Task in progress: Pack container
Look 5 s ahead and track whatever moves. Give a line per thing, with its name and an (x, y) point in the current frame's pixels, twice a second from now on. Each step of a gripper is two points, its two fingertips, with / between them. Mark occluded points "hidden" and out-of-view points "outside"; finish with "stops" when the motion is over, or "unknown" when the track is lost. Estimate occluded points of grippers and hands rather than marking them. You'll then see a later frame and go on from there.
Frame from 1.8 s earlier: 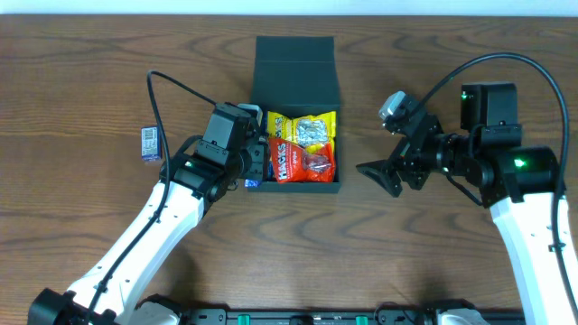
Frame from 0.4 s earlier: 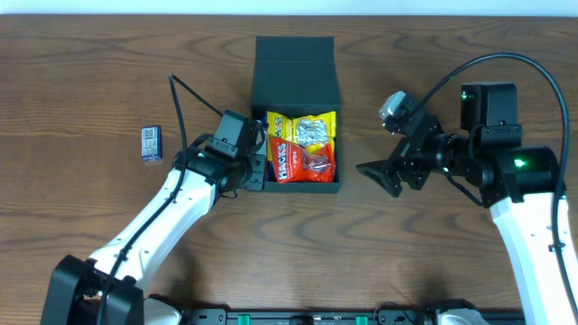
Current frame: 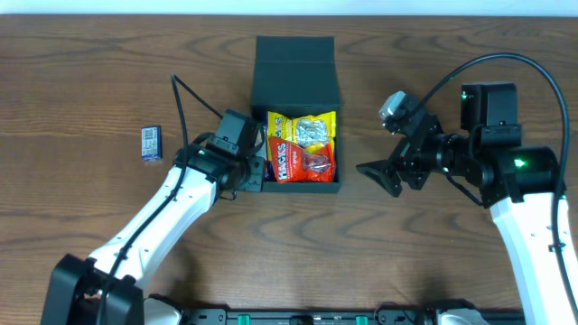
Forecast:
small blue packet: (151, 143) hidden (151, 143) hidden (154, 144) (154, 144) (157, 137) (169, 121) (242, 103) (274, 124) (276, 126)
left gripper: (249, 166)/(266, 169) (161, 146)/(191, 146) (136, 141)/(166, 140) (140, 143)/(166, 142) (143, 144)/(167, 143) (144, 143)/(166, 142) (146, 134)/(168, 134) (159, 117)/(180, 118) (232, 98)/(253, 101) (265, 118)/(286, 121) (262, 115)/(284, 118)

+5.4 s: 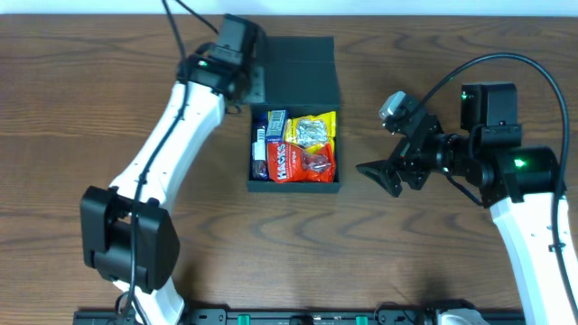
dark green lidded box: (294, 116) (294, 116) (294, 116) (294, 116) (294, 116) (294, 114) (294, 111) (293, 107) (290, 116) (280, 157) (279, 162)
dark blue snack bar: (260, 147) (260, 147) (260, 147) (260, 147) (260, 147) (260, 147) (255, 147) (247, 147) (247, 147) hidden hidden
red Hacks candy bag: (302, 162) (302, 162) (302, 162) (302, 162) (302, 162) (302, 162) (294, 166) (282, 172) (282, 172) hidden hidden
yellow Hacks candy bag: (302, 131) (302, 131) (302, 131) (302, 131) (302, 131) (302, 131) (299, 135) (295, 143) (295, 143) hidden hidden
left gripper: (231, 84)/(259, 89) (190, 59)/(212, 60) (224, 68)/(224, 72) (238, 80)/(237, 85) (250, 85)/(249, 88) (251, 86)/(250, 90) (252, 76)/(251, 80) (253, 57)/(252, 62) (244, 61)/(243, 73) (225, 73)/(224, 79) (213, 102)/(211, 106)
right gripper: (357, 167)/(396, 196) (353, 149)/(387, 177) (359, 88)/(367, 99) (352, 93)/(353, 97) (347, 101)/(348, 105) (341, 95)/(342, 99) (341, 91)/(341, 99) (346, 88)/(344, 103) (344, 93)/(342, 111) (329, 109)/(331, 116) (337, 124)/(339, 128)

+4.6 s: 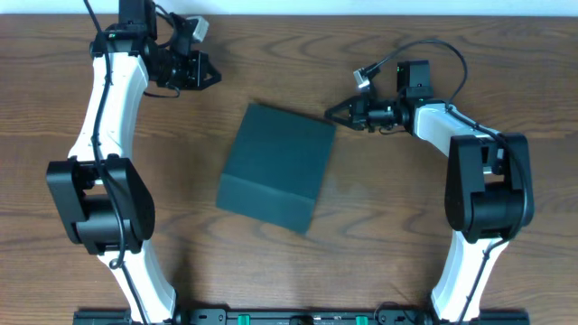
dark green lidded box: (277, 167) (279, 161) (275, 161) (287, 155) (293, 153) (295, 152) (295, 152) (295, 152) (295, 152) (294, 145) (294, 145)
left gripper: (221, 76)/(220, 79) (210, 108)/(209, 113) (231, 138)/(229, 143) (242, 136)/(240, 141) (247, 136)/(245, 141) (252, 130)/(250, 135) (258, 119)/(256, 125) (285, 141)/(283, 145) (284, 153)/(281, 157) (284, 153)/(282, 158) (266, 143)/(264, 147)
right gripper: (325, 113)/(328, 117) (340, 127)/(342, 131) (328, 136)/(329, 141) (336, 122)/(336, 127) (341, 113)/(342, 118) (351, 132)/(352, 137) (364, 165)/(365, 171) (345, 196)/(346, 200) (322, 195)/(322, 200) (322, 181)/(322, 187) (331, 190)/(332, 194)

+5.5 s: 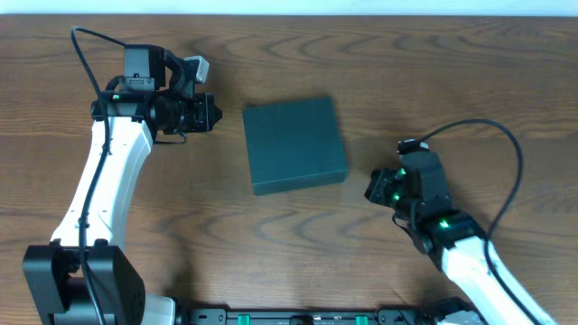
left gripper: (222, 112)/(222, 116) (222, 112)/(222, 116) (221, 115)/(221, 119) (214, 134)/(214, 139) (214, 148)/(212, 155) (214, 159)/(211, 171) (203, 176)/(201, 197) (158, 206)/(168, 253) (172, 217)/(185, 261) (180, 212)/(192, 252) (186, 208)/(198, 245)
right gripper: (367, 190)/(366, 195) (347, 171)/(347, 176) (343, 176)/(345, 185) (353, 185)/(365, 214) (351, 192)/(367, 227) (347, 199)/(366, 236) (343, 205)/(365, 244) stops

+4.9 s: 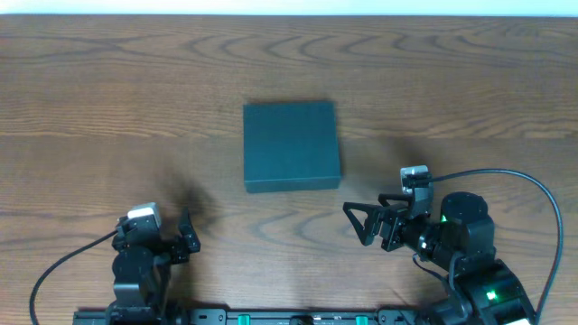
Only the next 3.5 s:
right gripper: (343, 205)/(365, 244) (345, 206)/(367, 247) (346, 208)/(369, 250) (354, 209)/(374, 253) (379, 213)/(385, 259) stops

